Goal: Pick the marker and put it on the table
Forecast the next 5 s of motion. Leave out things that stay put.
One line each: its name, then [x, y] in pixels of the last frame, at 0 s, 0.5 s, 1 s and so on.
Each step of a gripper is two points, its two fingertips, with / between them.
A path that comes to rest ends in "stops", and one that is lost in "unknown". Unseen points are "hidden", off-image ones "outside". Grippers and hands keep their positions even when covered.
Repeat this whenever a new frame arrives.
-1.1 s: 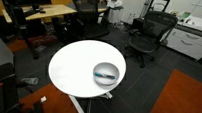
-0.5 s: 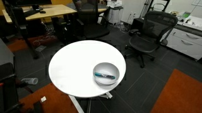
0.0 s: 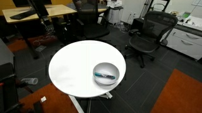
gripper: [49, 24]/[42, 18] [83, 31]/[79, 23] [100, 53]/[101, 42] [102, 64]/[106, 54] [100, 68]/[105, 58] [101, 73]/[105, 63] [101, 77]/[104, 67] [104, 79]/[106, 69] [105, 81]/[107, 70] [105, 83]/[107, 73] [107, 81]/[108, 76]

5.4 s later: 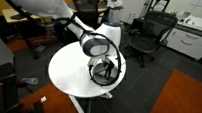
teal marker: [105, 76] [107, 65] [106, 53] [96, 44] [86, 45] [77, 46] [71, 47] [70, 49] stops
gripper: [108, 80]/[108, 77] [111, 69]/[111, 67] [112, 55]/[111, 53] [100, 45]/[99, 44] [90, 45]/[90, 43] [79, 46]/[78, 45] [75, 48]/[74, 47] [73, 49]/[72, 49] [72, 50]/[71, 49] [73, 50]/[71, 48] [75, 48]/[71, 43]

